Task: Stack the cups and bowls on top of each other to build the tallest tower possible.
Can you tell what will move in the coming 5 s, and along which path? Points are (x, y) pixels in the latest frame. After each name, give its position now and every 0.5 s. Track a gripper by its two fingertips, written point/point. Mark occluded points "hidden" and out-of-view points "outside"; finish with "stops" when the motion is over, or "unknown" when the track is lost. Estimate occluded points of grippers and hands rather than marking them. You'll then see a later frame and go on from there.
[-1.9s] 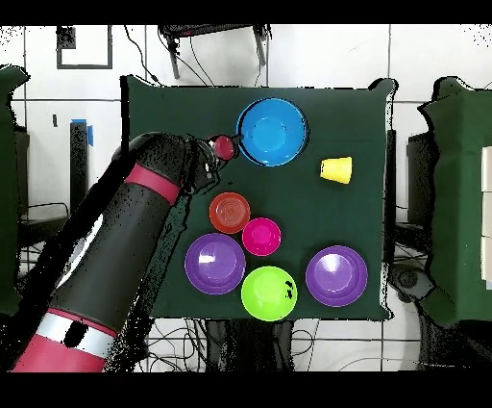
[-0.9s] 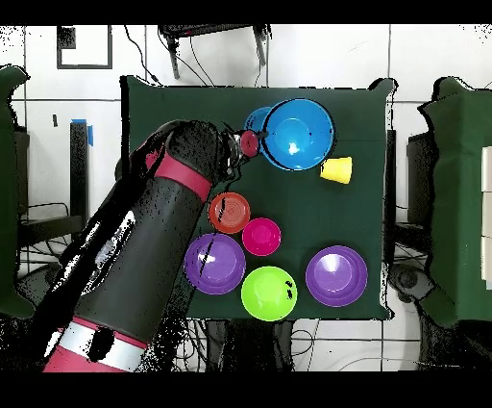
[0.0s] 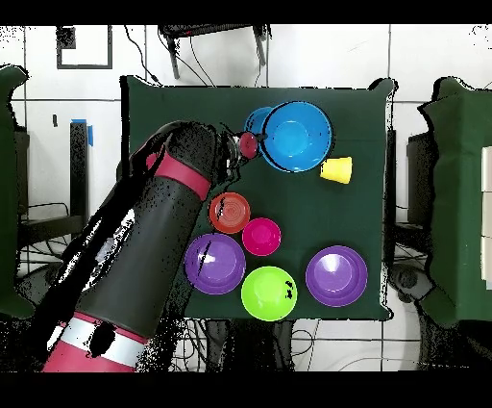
large blue bowl: (296, 136) (294, 135) (293, 137) (289, 137) (284, 136) (279, 136) (274, 135) (269, 133) stops
gripper: (263, 135)/(263, 135) (260, 135)/(260, 135) (259, 136)/(259, 136) (256, 136)/(256, 136) (250, 135)/(250, 135) (246, 137)/(246, 137) (241, 135)/(241, 135) (237, 132)/(237, 132) stops

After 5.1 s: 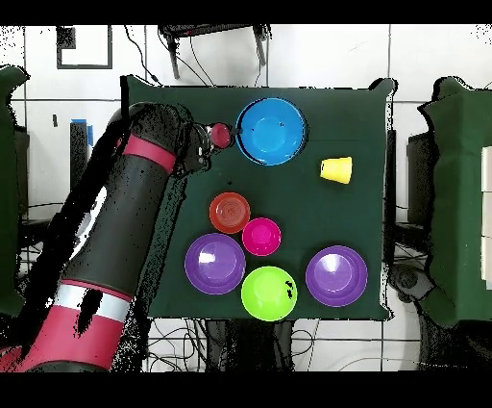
gripper: (239, 129)/(239, 129) (238, 129)/(239, 129) (233, 130)/(244, 127) (233, 129)/(244, 126) (233, 127)/(244, 124) (228, 121)/(240, 120) (205, 145)/(218, 144) (178, 186)/(189, 184) (185, 215)/(196, 214) (214, 246)/(224, 247) (225, 261)/(235, 262)

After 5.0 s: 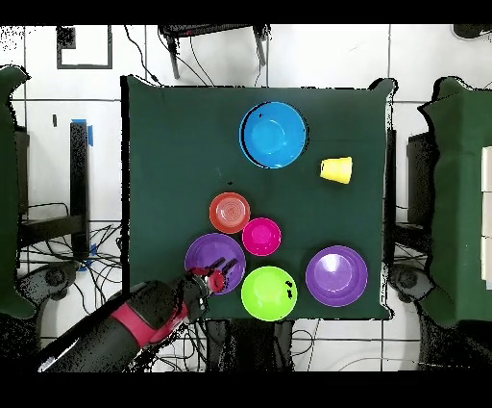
gripper: (225, 259)/(235, 260) (219, 265)/(229, 267) (207, 265)/(218, 268) (200, 265)/(211, 268) (198, 259)/(209, 263) (199, 258)/(209, 262) (200, 260)/(210, 264) (196, 261)/(206, 265) (192, 260)/(202, 264) (188, 256)/(198, 260) (185, 254)/(196, 258)

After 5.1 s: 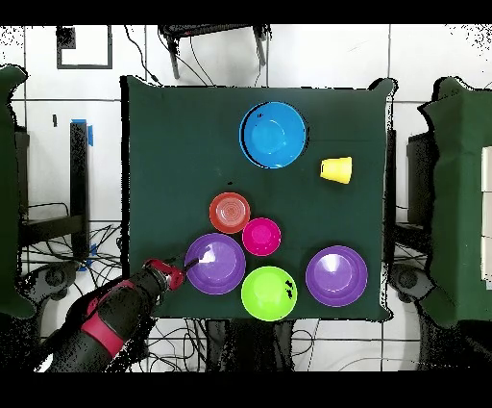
purple bowl: (215, 264) (215, 264) (215, 264) (215, 264) (215, 264) (213, 265) (211, 268) (211, 272) (202, 278) (182, 264) (163, 238)
gripper: (185, 254)/(196, 258) (184, 252)/(195, 257) (185, 251)/(195, 255) (188, 253)/(198, 257) (188, 256)/(198, 260) (190, 258)/(194, 259) (191, 260)/(191, 260) (191, 261)/(191, 261) (187, 267)/(187, 267) (164, 254)/(164, 254) (142, 227)/(142, 227)

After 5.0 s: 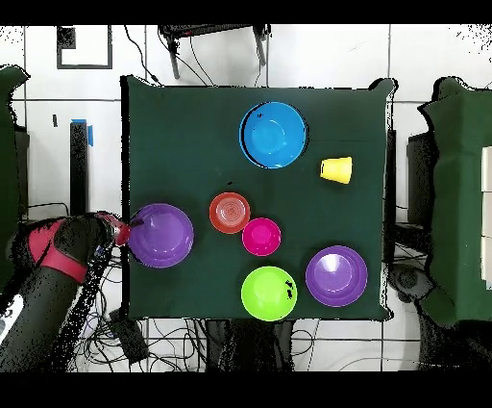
purple bowl: (161, 236) (171, 200) (197, 160) (200, 140) (191, 136) (199, 129) (214, 118) (231, 103) (241, 95) (246, 92) (251, 89)
gripper: (139, 216)/(139, 216) (152, 176)/(152, 176) (176, 133)/(176, 133) (174, 114)/(174, 114) (164, 112)/(164, 112) (171, 108)/(171, 108) (183, 98)/(183, 98) (199, 84)/(199, 84) (209, 79)/(209, 79) (215, 75)/(215, 75) (220, 74)/(220, 74)

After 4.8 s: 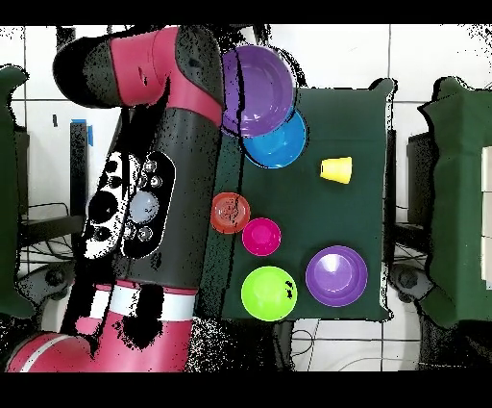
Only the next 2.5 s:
purple bowl: (249, 91) (255, 88) (268, 90) (273, 91) (277, 92) (280, 93)
gripper: (216, 75)/(216, 75) (224, 72)/(224, 72) (238, 73)/(238, 73) (241, 75)/(241, 75) (245, 77)/(245, 77) (248, 79)/(248, 79)

